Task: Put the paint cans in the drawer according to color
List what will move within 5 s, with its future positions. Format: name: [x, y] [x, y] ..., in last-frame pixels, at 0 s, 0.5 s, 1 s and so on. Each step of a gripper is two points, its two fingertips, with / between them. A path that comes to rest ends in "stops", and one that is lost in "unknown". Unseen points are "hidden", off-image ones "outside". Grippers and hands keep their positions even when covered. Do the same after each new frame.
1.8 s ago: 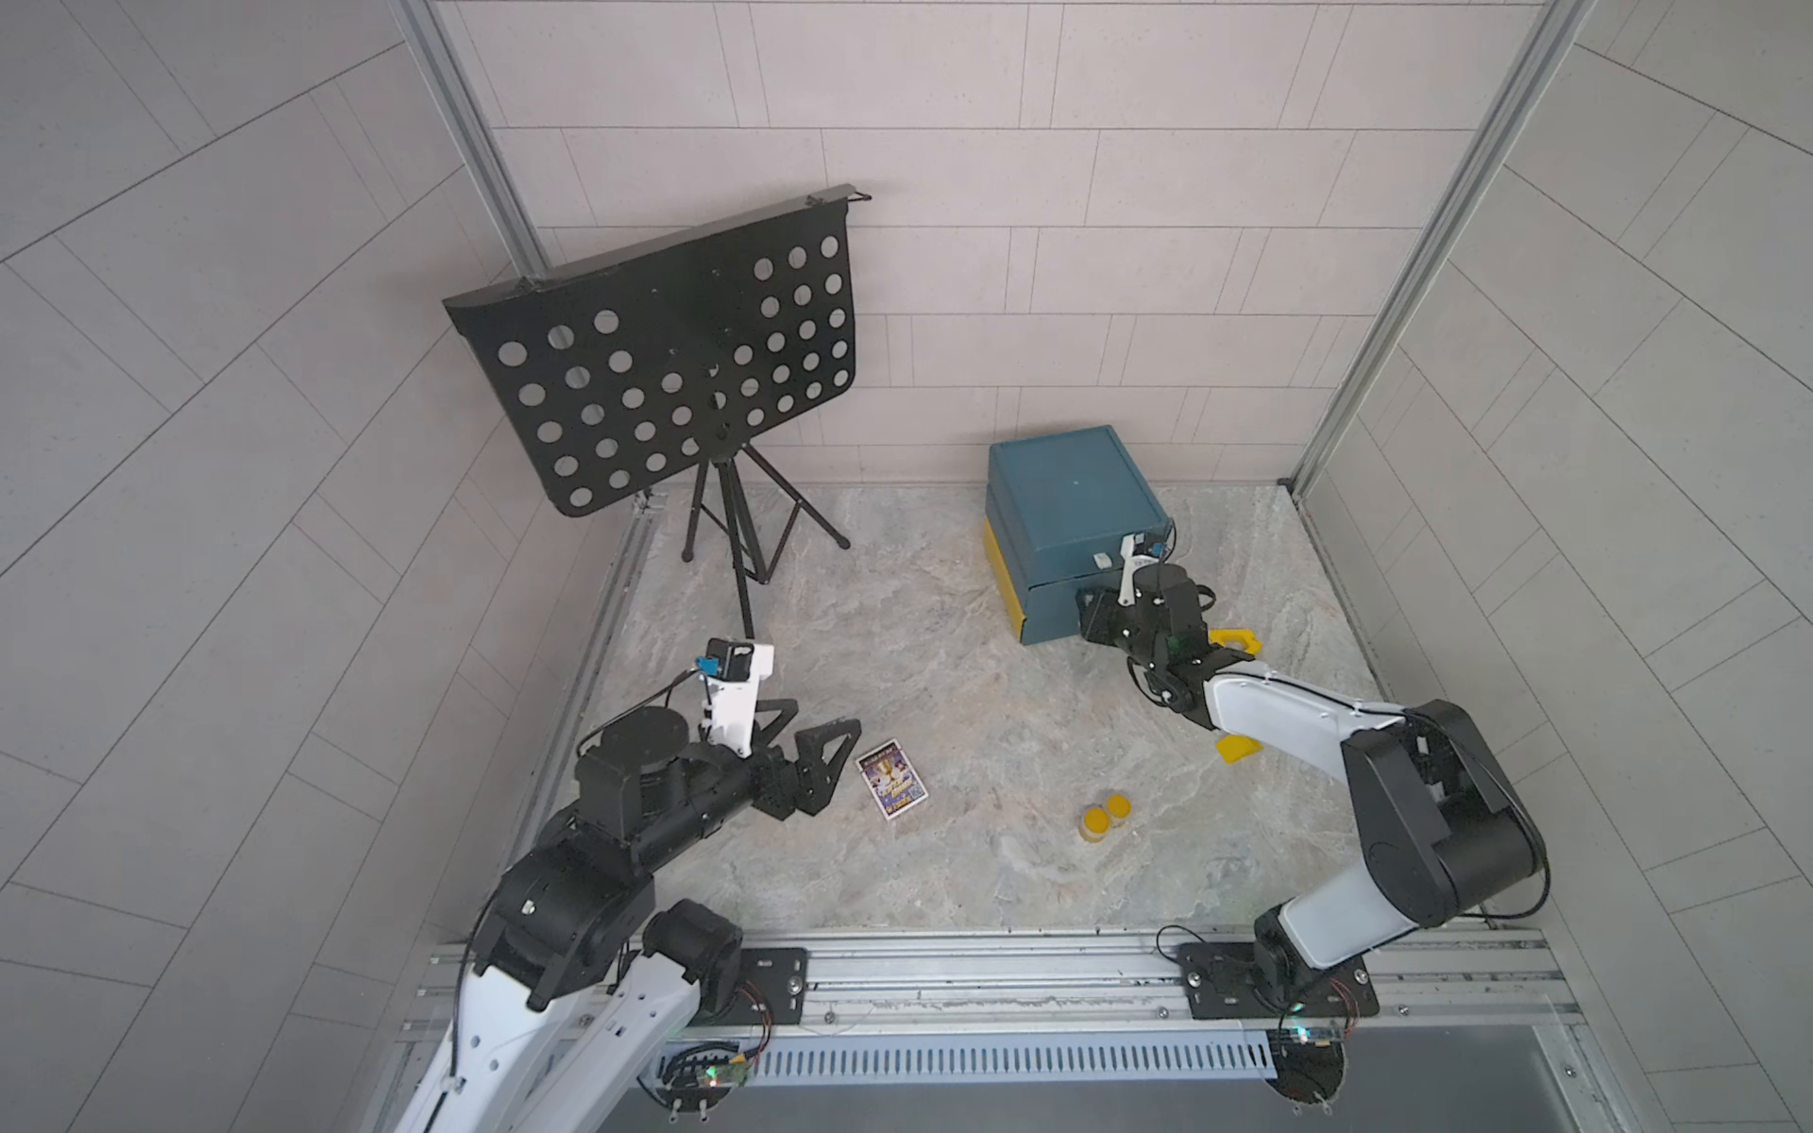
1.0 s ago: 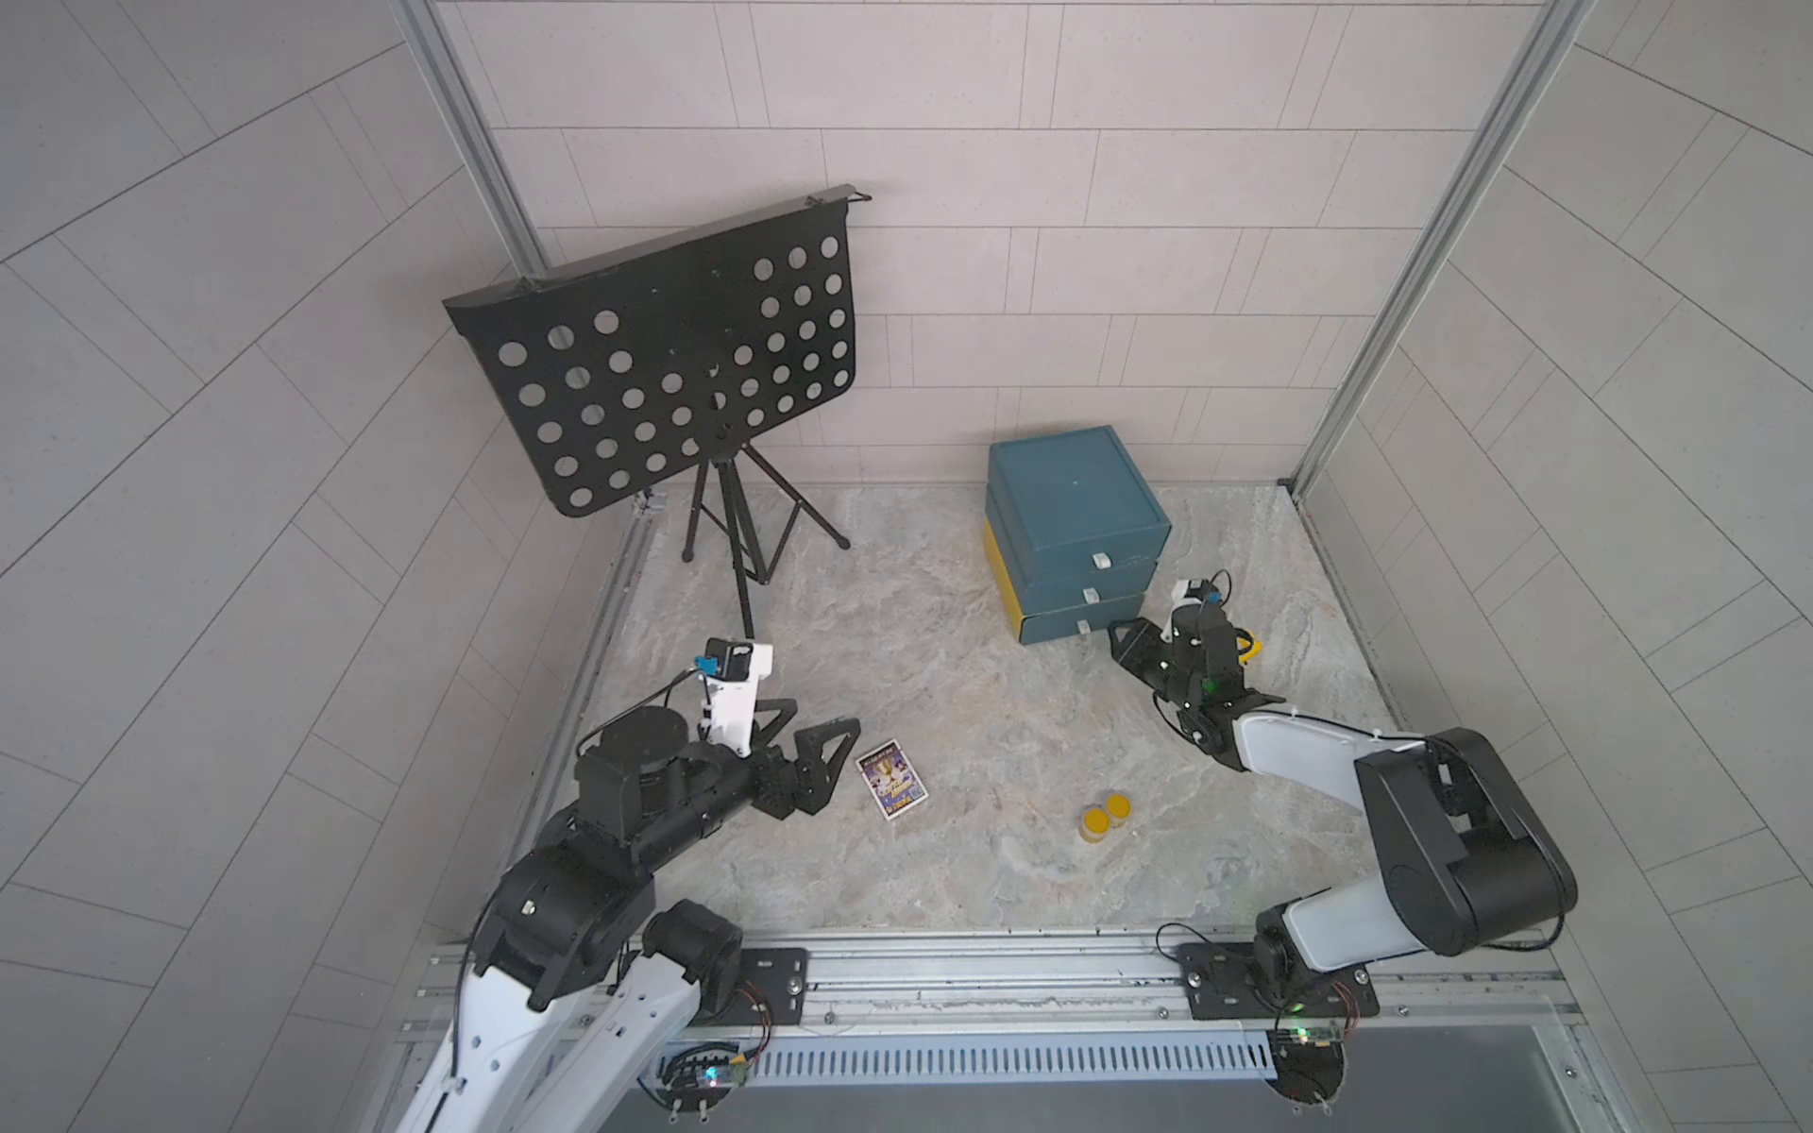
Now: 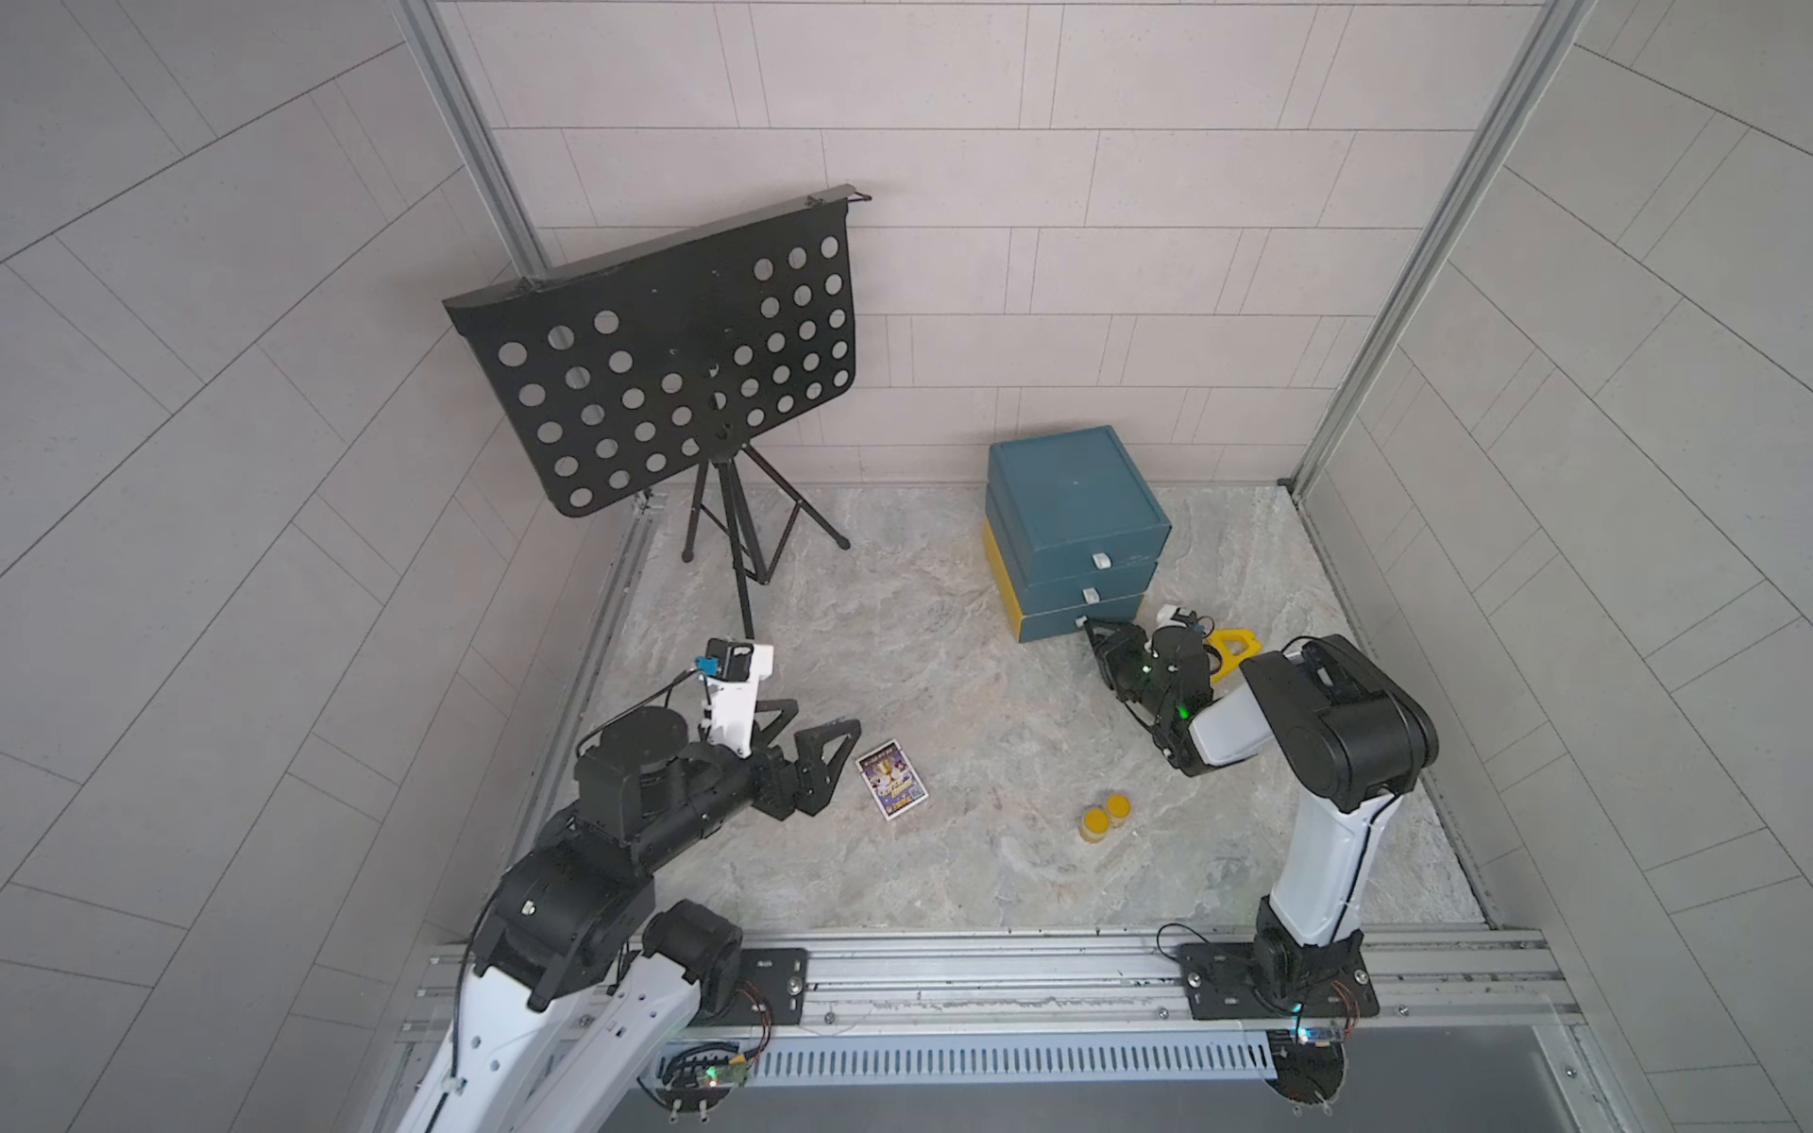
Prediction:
teal drawer: [1071, 583] [1071, 583] [1071, 583] [1071, 583] [1073, 589] [1075, 594] [1081, 613] [1090, 640] [1096, 655] stops
right gripper: [1085, 626]/[1102, 620] [1079, 623]/[1096, 617] [1079, 626]/[1091, 623] [1082, 626]/[1091, 623] [1083, 631]/[1092, 629] [1084, 637]/[1093, 634] [1091, 656]/[1099, 653] [1102, 684]/[1110, 681] [1107, 699]/[1116, 696] [1108, 692]/[1123, 686] [1118, 725]/[1138, 716]

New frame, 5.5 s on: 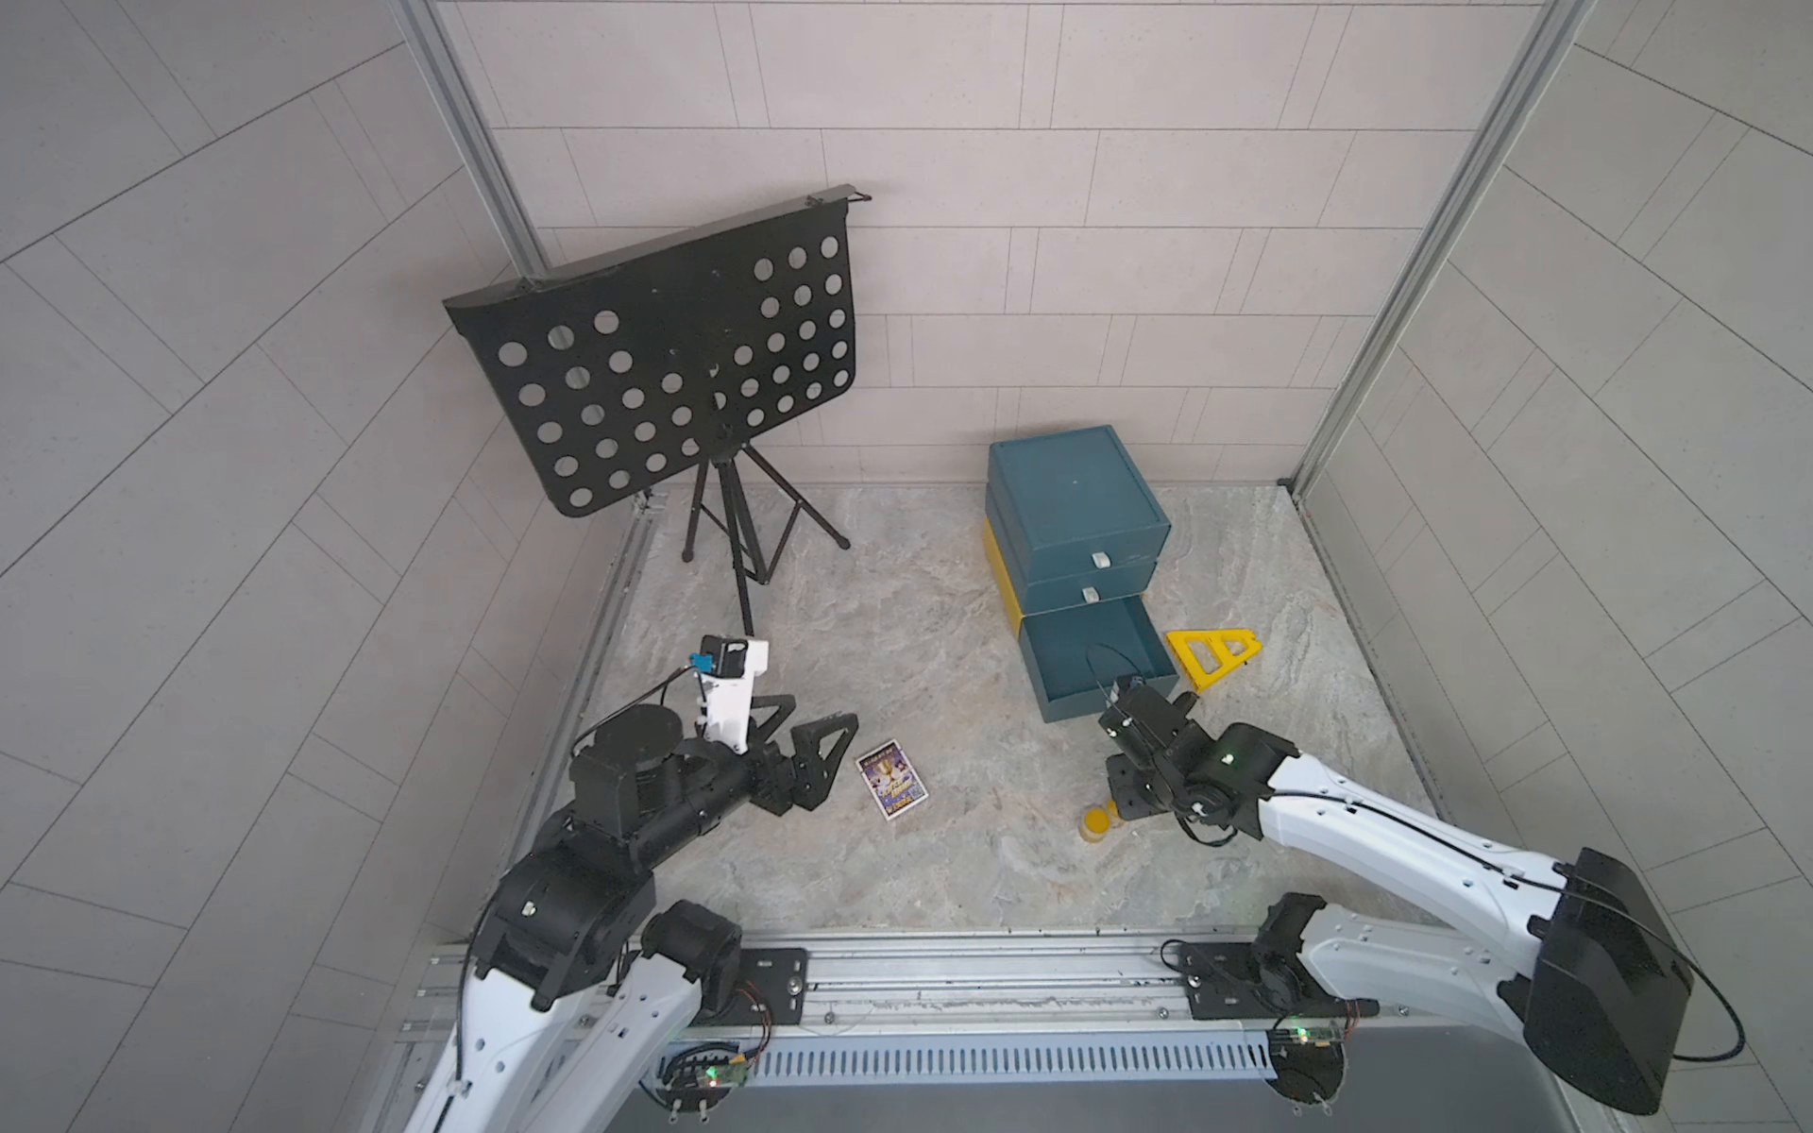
right gripper: [1116, 804]/[1136, 790] [1113, 819]/[1133, 802] [1108, 821]/[1130, 804] [1100, 821]/[1122, 804] [1097, 816]/[1119, 799] [1096, 816]/[1119, 799] [1101, 797]/[1124, 781] [1126, 705]/[1149, 690] [1126, 657]/[1149, 643] [1114, 660]/[1136, 646] [1108, 663]/[1136, 646]

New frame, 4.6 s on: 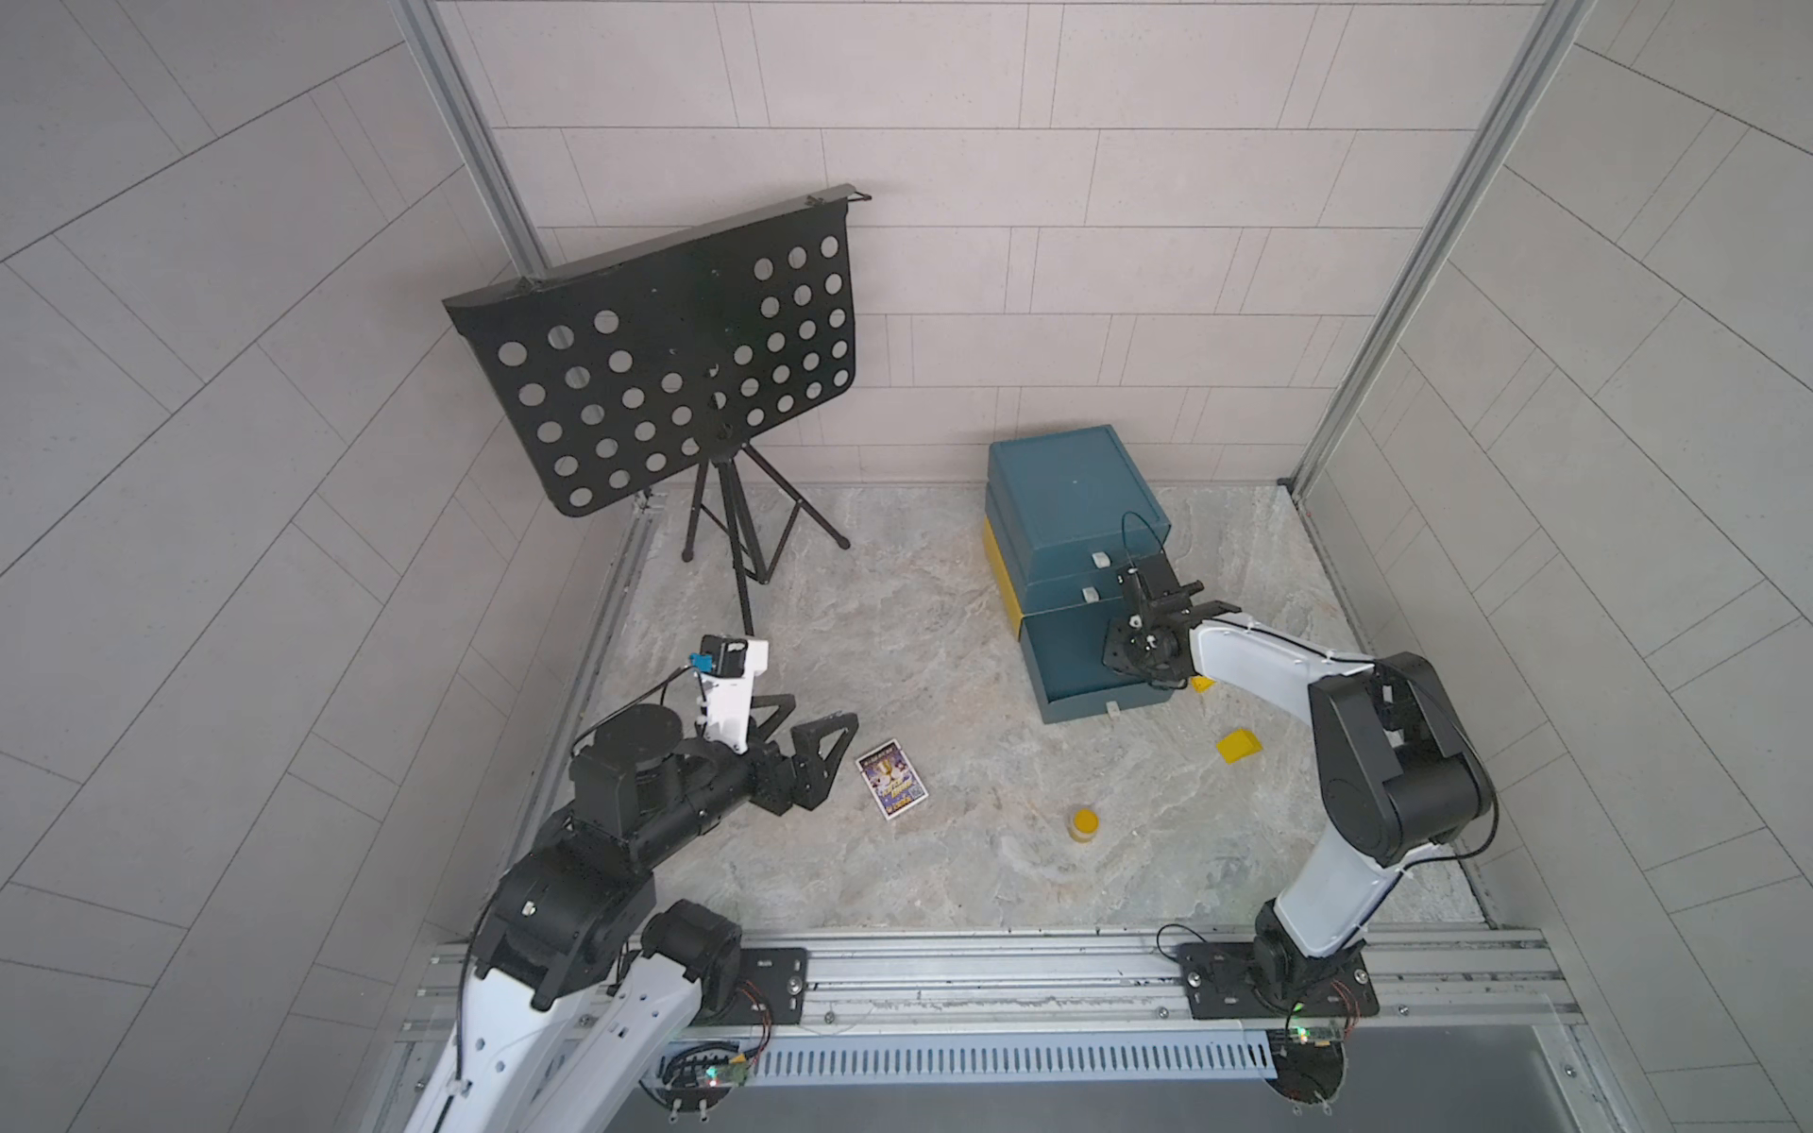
orange paint can: [1082, 824] [1082, 824] [1082, 824] hidden hidden hidden hidden hidden hidden [1077, 671] [1076, 670]
right gripper: [1110, 663]/[1133, 649] [1102, 676]/[1131, 659] [1083, 746]/[1112, 729] [1070, 835]/[1101, 818] [1068, 832]/[1095, 815] [1074, 803]/[1096, 787] [1091, 692]/[1114, 678] [1065, 683]/[1088, 668] [1063, 675]/[1089, 661] [1077, 667]/[1104, 653] [1117, 715]/[1133, 704]

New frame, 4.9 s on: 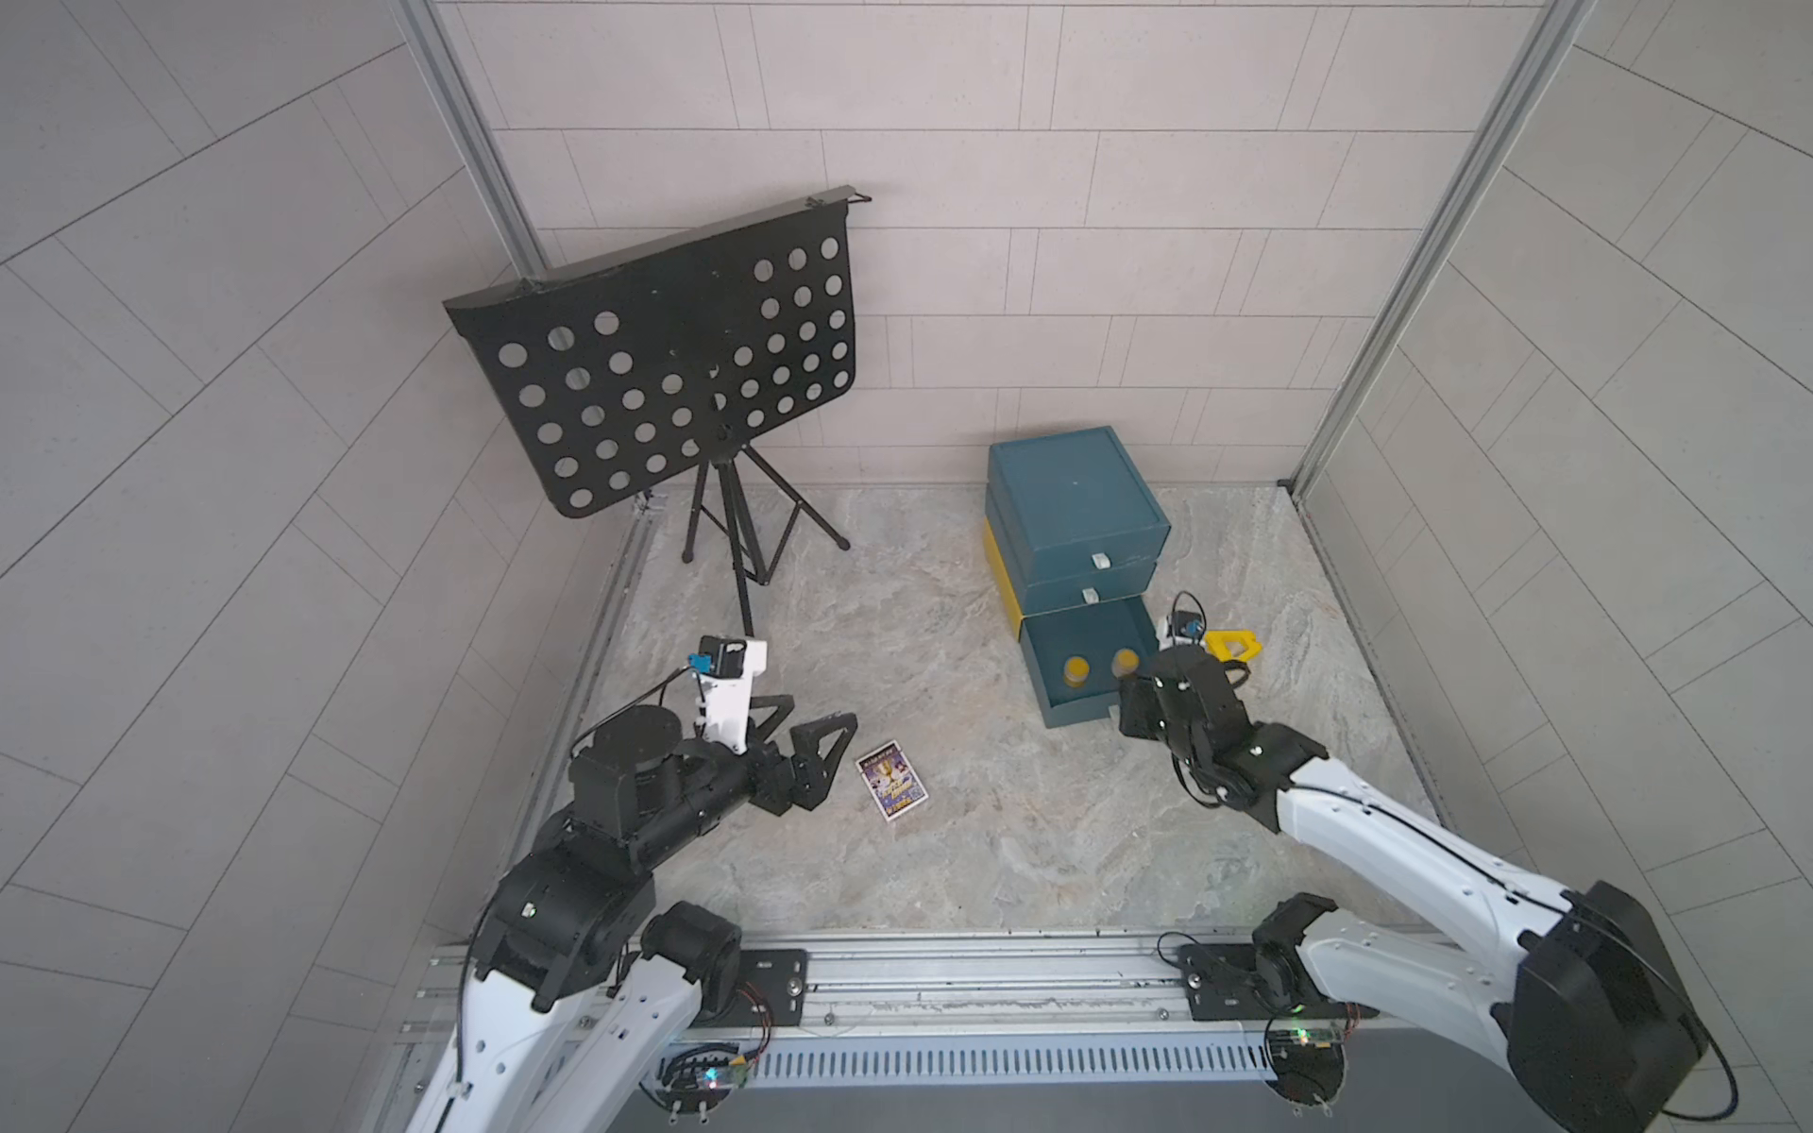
teal drawer: [1096, 663] [1096, 659] [1088, 633] [1078, 606] [1074, 588] stops
orange paint can: [1125, 663] [1123, 659] [1112, 633] [1101, 608] hidden hidden hidden hidden hidden hidden hidden
orange paint can: [1077, 671] [1074, 667] [1065, 640] [1056, 613] hidden hidden hidden hidden hidden hidden hidden
left gripper: [793, 697]/[856, 717] [793, 697]/[856, 717] [793, 697]/[856, 717] [793, 697]/[856, 717] [793, 697]/[856, 717] [793, 697]/[858, 717] [785, 694]/[853, 711] [745, 668]/[805, 669] [710, 684]/[812, 679] [690, 672]/[789, 659] [685, 651]/[785, 637]
right gripper: [1119, 714]/[1136, 702] [1111, 718]/[1126, 709] [1096, 687]/[1110, 680] [1078, 650]/[1092, 644] [1069, 627]/[1083, 622] [1063, 623]/[1077, 618] [1068, 623]/[1084, 615] [1155, 621]/[1206, 628] [1209, 649]/[1332, 684] [1197, 667]/[1311, 691] [1187, 651]/[1295, 668]

